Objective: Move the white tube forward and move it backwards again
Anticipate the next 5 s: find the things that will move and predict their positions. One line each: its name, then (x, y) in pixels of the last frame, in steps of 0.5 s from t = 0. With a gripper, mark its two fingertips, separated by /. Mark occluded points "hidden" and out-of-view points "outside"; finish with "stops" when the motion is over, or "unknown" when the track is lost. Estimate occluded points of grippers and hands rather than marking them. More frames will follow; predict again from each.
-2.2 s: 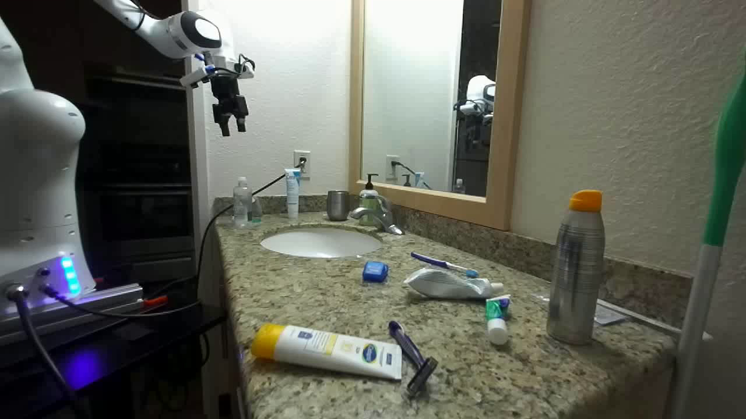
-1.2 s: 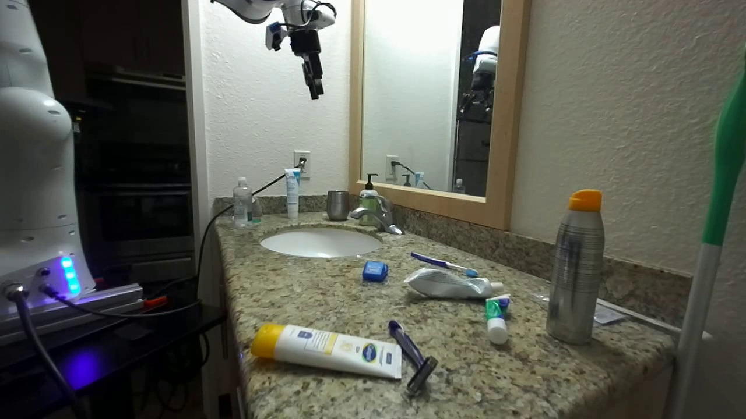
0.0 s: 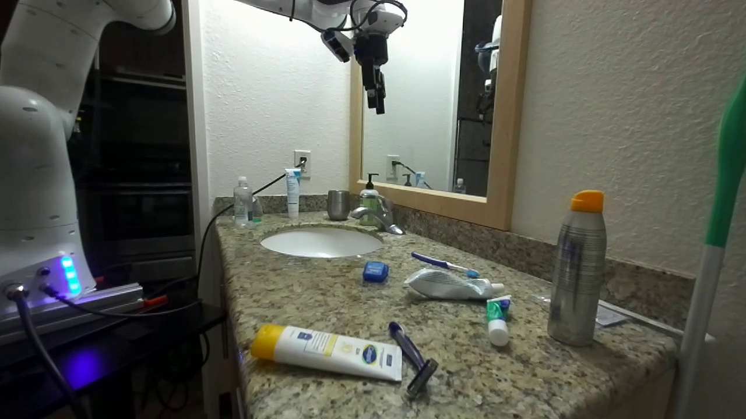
white toothpaste tube: (450, 285) (450, 285) (450, 285) (450, 285) (450, 285) (451, 285) (452, 284) (461, 277) (470, 215) (436, 159) (405, 151)
gripper: (375, 108)/(380, 114) (402, 110)/(413, 122) (435, 189)/(425, 190) (441, 219)/(427, 215) (437, 261)/(423, 254) (442, 283)/(426, 274) (429, 291)/(422, 285) (440, 282)/(438, 280) (460, 218)/(457, 217) (428, 163)/(423, 164) (404, 155)/(399, 156)

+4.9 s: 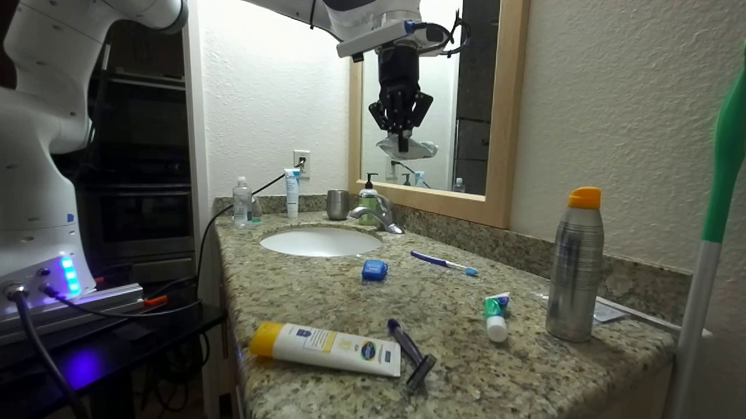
white toothpaste tube: (407, 148) (395, 169) (369, 197) (346, 210) (329, 211) (310, 206) (309, 209) (304, 210) (253, 242) (216, 237) (249, 222)
gripper: (404, 153)/(399, 154) (396, 172)/(391, 172) (371, 204)/(366, 204) (350, 214)/(346, 215) (326, 215)/(322, 215) (311, 210)/(305, 209) (315, 215)/(308, 214) (309, 215)/(303, 215) (256, 253)/(250, 253) (221, 243)/(215, 243) (258, 227)/(253, 228)

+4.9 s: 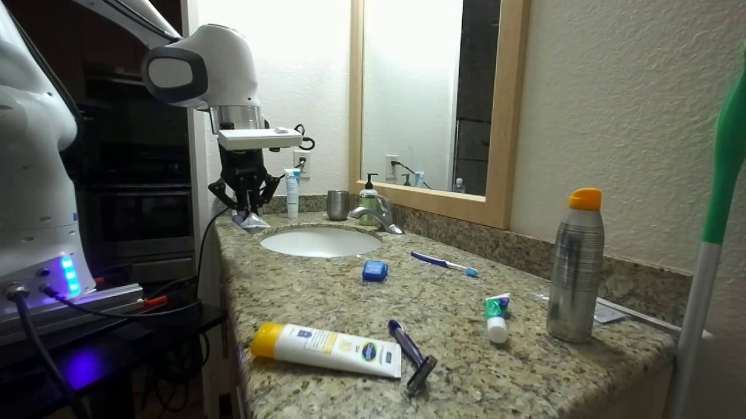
white toothpaste tube: (248, 221) (253, 230) (250, 245) (259, 250) (260, 259) stops
gripper: (254, 225)/(249, 227) (258, 235)/(253, 236) (254, 249)/(248, 250) (265, 254)/(259, 256) (285, 264)/(258, 268) (293, 250)/(250, 250) (270, 226)/(229, 218) (264, 211)/(222, 202) (269, 234)/(228, 230) (273, 252)/(230, 252) (267, 262)/(241, 261)

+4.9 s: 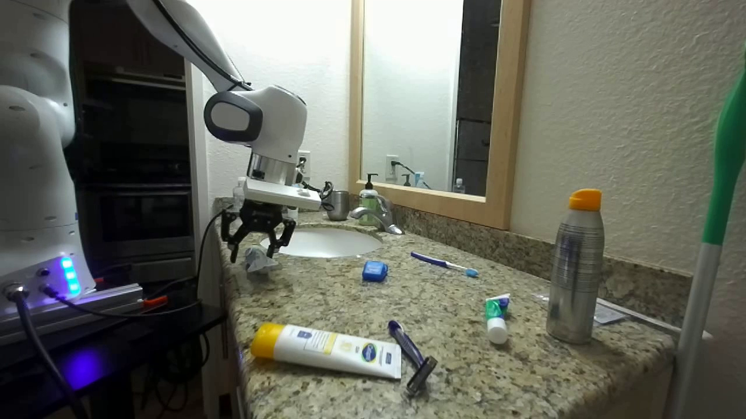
white toothpaste tube: (259, 261) (270, 258) (298, 240) (326, 190) (334, 186) (395, 186) (460, 182) (448, 208) (420, 233) (427, 264) (447, 290)
gripper: (266, 262)/(234, 261) (268, 262)/(254, 262) (293, 249)/(285, 249) (334, 196)/(327, 194) (337, 195)/(331, 193) (407, 190)/(400, 188) (483, 180)/(475, 182) (461, 220)/(451, 220) (436, 238)/(426, 237) (433, 275)/(425, 273) (457, 300)/(441, 297)

